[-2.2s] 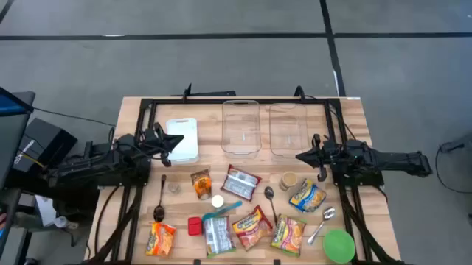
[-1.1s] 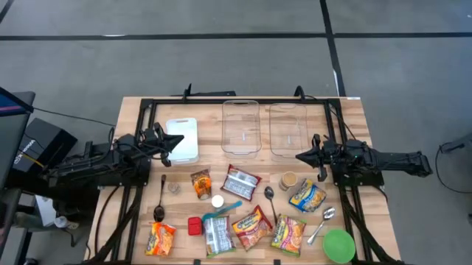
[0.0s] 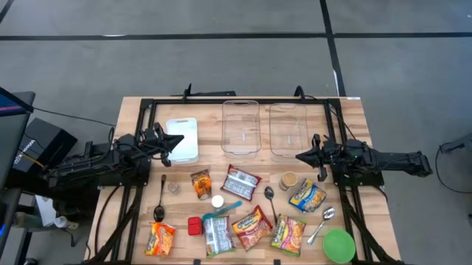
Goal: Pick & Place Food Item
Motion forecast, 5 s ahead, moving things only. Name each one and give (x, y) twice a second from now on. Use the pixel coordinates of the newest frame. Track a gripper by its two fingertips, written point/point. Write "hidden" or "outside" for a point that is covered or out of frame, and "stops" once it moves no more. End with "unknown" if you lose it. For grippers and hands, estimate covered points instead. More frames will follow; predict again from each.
robot's left gripper: (184, 136)/(184, 136) (184, 136)/(184, 136) (184, 136)/(184, 136) (184, 136)/(184, 136) (184, 136)/(184, 136) (184, 136)/(184, 136) (184, 136)/(184, 136) (184, 136)/(184, 136) (168, 125)/(168, 125) (126, 118)/(125, 118) (140, 124)/(140, 124)

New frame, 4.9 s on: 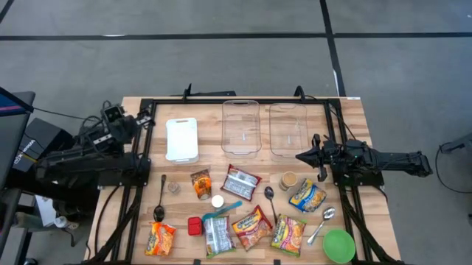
robot's left gripper: (136, 122)/(135, 122) (184, 149)/(184, 149) (188, 190)/(188, 190) (166, 192)/(166, 192) (166, 193)/(166, 193) (165, 193)/(166, 195) (164, 189)/(168, 199) (168, 183)/(171, 193) (169, 179)/(173, 192) stops

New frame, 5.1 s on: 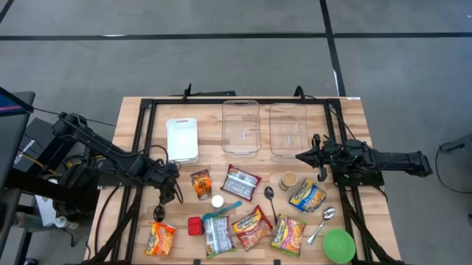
small clear spice jar: (174, 188) hidden hidden hidden hidden hidden hidden hidden (178, 175) (174, 151) (173, 128)
robot's left gripper: (170, 179)/(174, 192) (173, 178)/(177, 190) (173, 178)/(176, 191) (173, 178)/(176, 191) (173, 180)/(175, 188) (173, 180)/(175, 188) (173, 180)/(175, 188) (175, 183)/(177, 191) (182, 182)/(182, 190) (181, 144)/(181, 152) (176, 120)/(181, 126)

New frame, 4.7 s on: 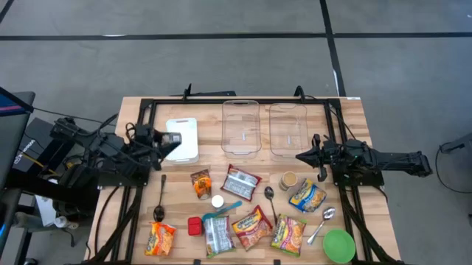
small clear spice jar: (172, 138) (173, 123) (181, 129) (188, 135) (192, 137) stops
robot's left gripper: (178, 133)/(181, 140) (177, 118)/(183, 124) (181, 125)/(188, 131) (179, 130)/(184, 134) (180, 131)/(184, 134) (185, 138)/(188, 141) (185, 154)/(186, 156) (179, 182)/(179, 183) (176, 195)/(176, 195) (172, 204)/(172, 204) (167, 198)/(167, 198)

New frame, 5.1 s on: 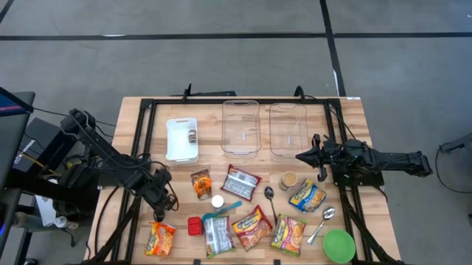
large black spoon: (160, 201) (160, 201) (160, 201) (160, 201) (160, 201) (160, 201) (159, 201) (159, 201) (166, 197) (179, 191) (191, 185)
robot's left gripper: (164, 196)/(164, 196) (162, 195)/(162, 195) (161, 194)/(161, 194) (157, 193)/(163, 194) (157, 198)/(164, 199) (157, 199)/(162, 200) (158, 199)/(160, 199) (159, 199)/(160, 199) (164, 198)/(165, 198) (177, 195)/(178, 195) (193, 183)/(194, 184)

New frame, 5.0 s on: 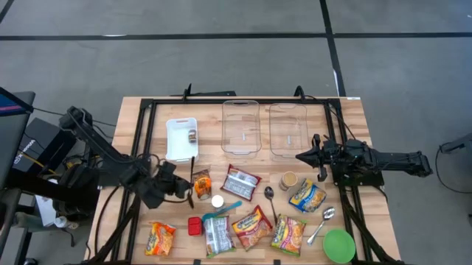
large black spoon: (191, 185) (192, 165) (191, 142) (196, 131) (205, 119) (222, 113) (236, 116) (246, 119) stops
robot's left gripper: (193, 183)/(194, 184) (196, 163)/(196, 164) (194, 139)/(194, 140) (198, 128)/(199, 129) (203, 114)/(203, 114) (231, 104)/(232, 105) (245, 110)/(245, 110) (244, 124)/(244, 125) (241, 129)/(241, 129) stops

